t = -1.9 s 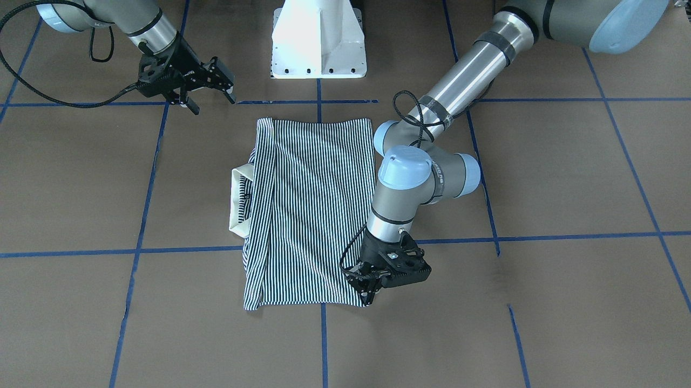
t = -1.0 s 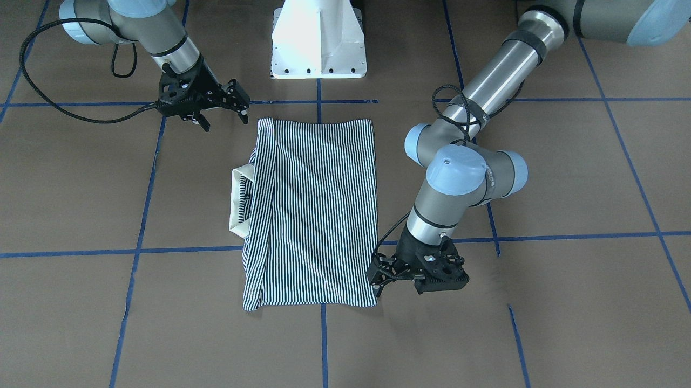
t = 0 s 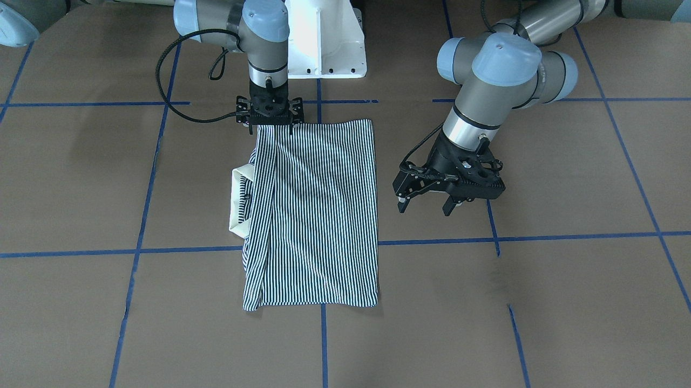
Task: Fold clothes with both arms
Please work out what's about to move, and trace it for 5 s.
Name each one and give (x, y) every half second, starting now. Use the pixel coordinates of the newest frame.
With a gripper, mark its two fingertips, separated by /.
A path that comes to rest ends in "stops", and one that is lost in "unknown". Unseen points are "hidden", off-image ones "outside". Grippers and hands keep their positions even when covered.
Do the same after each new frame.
robot's right gripper: (290, 133)/(254, 133) (280, 134)/(244, 133) (278, 133)/(242, 131) (281, 130)/(246, 129) (276, 131)/(241, 129) (267, 134)/(232, 132) (252, 137)/(217, 134) (243, 138)/(205, 136) (279, 152)/(241, 153) (273, 154)/(237, 155) (270, 149)/(235, 149)

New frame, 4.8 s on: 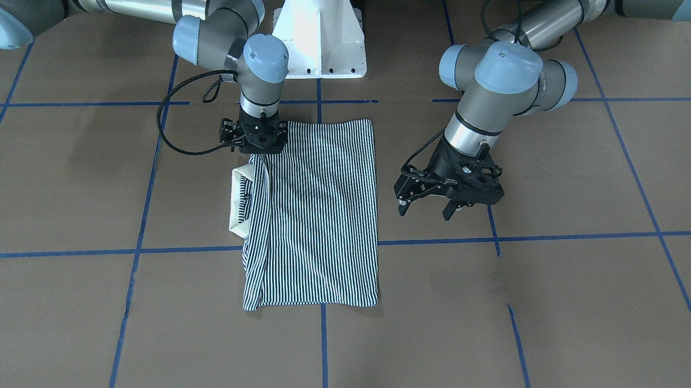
striped shirt: (310, 213) (310, 213) (309, 213) (307, 213) (305, 213) (302, 214) (299, 214) stops
robot's left gripper: (443, 218)/(402, 213) (443, 218)/(402, 213) (442, 218)/(401, 213) (441, 218)/(400, 213) (441, 218)/(400, 213) (440, 219)/(400, 214) (441, 221)/(400, 216) (439, 218)/(398, 211) (433, 204)/(391, 194) (430, 197)/(387, 185) (429, 195)/(385, 182)
robot's right gripper: (270, 150)/(235, 150) (269, 148)/(233, 148) (264, 148)/(229, 148) (249, 155)/(213, 153) (236, 159)/(198, 158) (215, 169)/(176, 168) (192, 179)/(151, 178) (230, 198)/(187, 202) (260, 217)/(219, 224) (257, 218)/(217, 225) (258, 208)/(220, 215)

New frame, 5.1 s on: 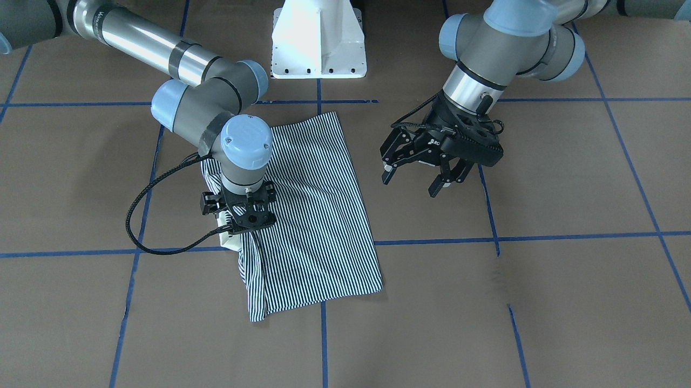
robot's right gripper: (257, 208)/(219, 216) (246, 213)/(207, 221) (224, 224)/(183, 232) (214, 234)/(171, 243) (246, 219)/(205, 230) (249, 212)/(210, 224) (245, 212)/(207, 223) (238, 215)/(199, 225) (216, 225)/(175, 234) (185, 240)/(140, 250) (237, 247)/(192, 259)

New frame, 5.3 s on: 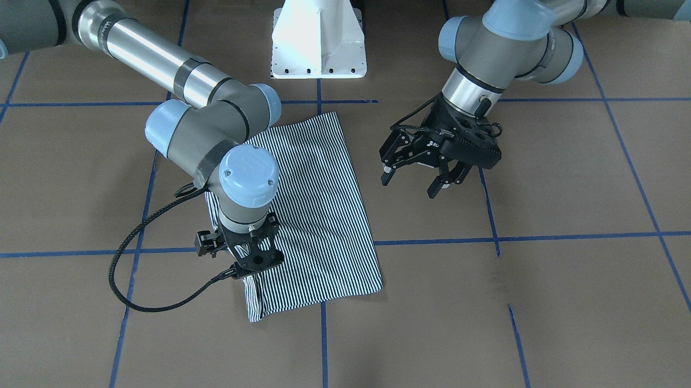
robot's left gripper: (427, 195)/(385, 183) (427, 195)/(385, 182) (427, 195)/(384, 182) (428, 195)/(386, 183) (428, 193)/(386, 182) (403, 149)/(370, 149) (358, 114)/(329, 124) (349, 120)/(322, 133) (343, 115)/(316, 127) stops
robot's right gripper: (256, 242)/(214, 254) (257, 247)/(217, 260) (250, 253)/(210, 266) (225, 267)/(182, 280) (202, 282)/(154, 297) (213, 242)/(165, 258) (202, 202)/(156, 216) stops

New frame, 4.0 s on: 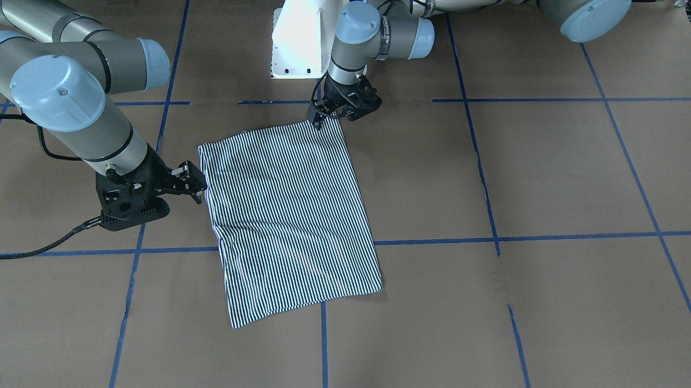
robot's left gripper: (343, 116)/(317, 128) (340, 114)/(314, 125) (339, 115)/(316, 126) (330, 120)/(324, 124) (332, 120)/(332, 120) (346, 118)/(346, 118) stops
robot's right gripper: (199, 201)/(152, 215) (198, 202)/(151, 215) (198, 202)/(151, 216) (196, 203)/(149, 216) (197, 203)/(150, 215) (238, 175)/(196, 173) (270, 138)/(237, 125) (287, 133)/(261, 117) (283, 142)/(259, 124) (279, 144)/(255, 126) (276, 145)/(259, 132)

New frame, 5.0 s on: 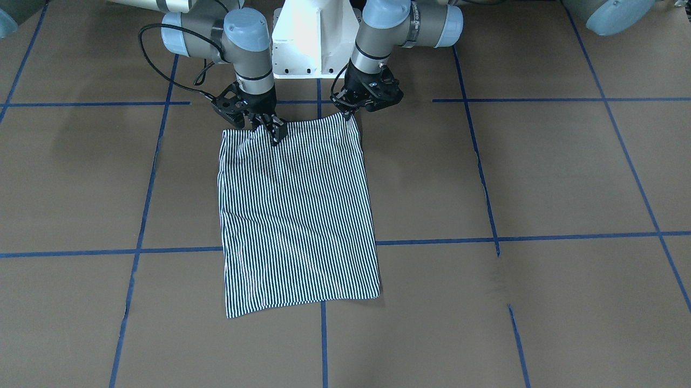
striped shirt: (297, 214) (297, 213) (297, 211) (300, 204) (308, 187) (313, 178) (313, 189) (314, 201) (315, 214) (321, 220) (327, 223)
robot's left gripper: (347, 118)/(346, 119) (347, 118)/(346, 118) (346, 118)/(345, 118) (346, 108)/(345, 108) (345, 74)/(344, 74) (348, 77)/(347, 77) (362, 125)/(361, 125) (372, 164)/(371, 164) (382, 199)/(372, 204) (471, 274)/(439, 291) (478, 272)/(445, 288)
robot's right gripper: (276, 145)/(259, 132) (274, 142)/(267, 137) (274, 139)/(273, 138) (281, 130)/(279, 129) (292, 106)/(290, 105) (290, 111)/(289, 111) (292, 154)/(290, 153) (299, 202)/(296, 201) (303, 236)/(300, 235) (283, 306)/(253, 291) (280, 304)/(240, 290)

